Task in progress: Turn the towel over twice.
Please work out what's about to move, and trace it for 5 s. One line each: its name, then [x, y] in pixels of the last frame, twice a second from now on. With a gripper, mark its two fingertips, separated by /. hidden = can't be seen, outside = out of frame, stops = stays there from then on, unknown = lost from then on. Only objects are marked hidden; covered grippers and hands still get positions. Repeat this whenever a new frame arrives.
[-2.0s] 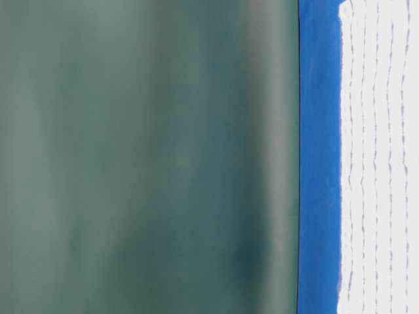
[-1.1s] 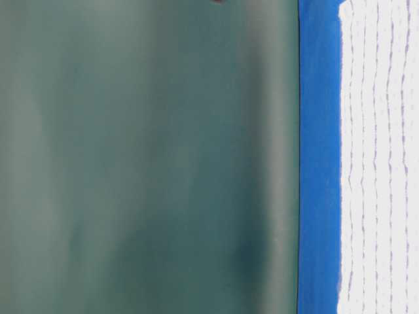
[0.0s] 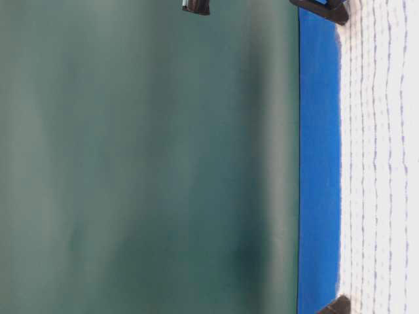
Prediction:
white towel with blue stripes: [386, 157] [367, 158] [299, 157] [226, 154] [233, 154] [315, 156] [374, 157] [387, 157] stops
left gripper: [344, 296]/[350, 301] [305, 293]/[309, 297] [206, 285]/[211, 288] [122, 284]/[128, 287] [156, 297]/[161, 300] outside outside outside outside outside outside
right gripper: [344, 24]/[348, 19] [304, 26]/[308, 21] [219, 23]/[223, 19] [135, 14]/[140, 10] outside outside outside outside outside outside outside

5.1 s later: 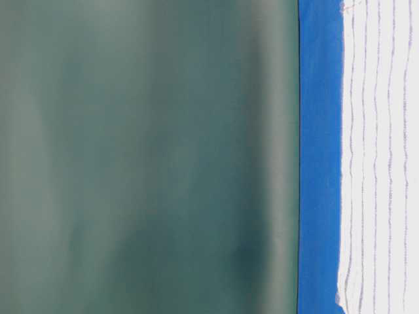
white towel with blue stripes: [388, 157] [388, 157] [388, 157] [388, 157] [388, 157] [378, 157] [349, 155] [252, 147] [214, 150] [270, 156] [359, 155]
left gripper: outside outside outside [308, 294]/[315, 298] [336, 290]/[343, 296] [317, 285]/[323, 289] [265, 277]/[271, 280] [136, 263]/[141, 266] [101, 271]/[107, 275] [204, 293]/[211, 297] outside
right gripper: outside outside outside [315, 14]/[320, 9] [339, 20]/[343, 15] [323, 21]/[327, 15] [278, 19]/[282, 14] [156, 14]/[161, 9] [115, 9]/[120, 5] outside outside

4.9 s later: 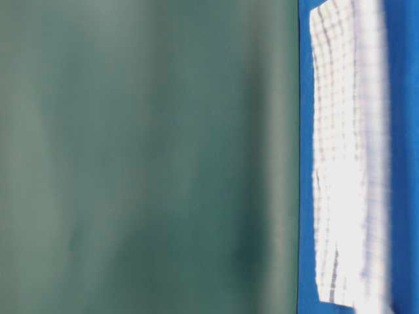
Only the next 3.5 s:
white towel with blue stripes: [352, 154] [388, 157] stops

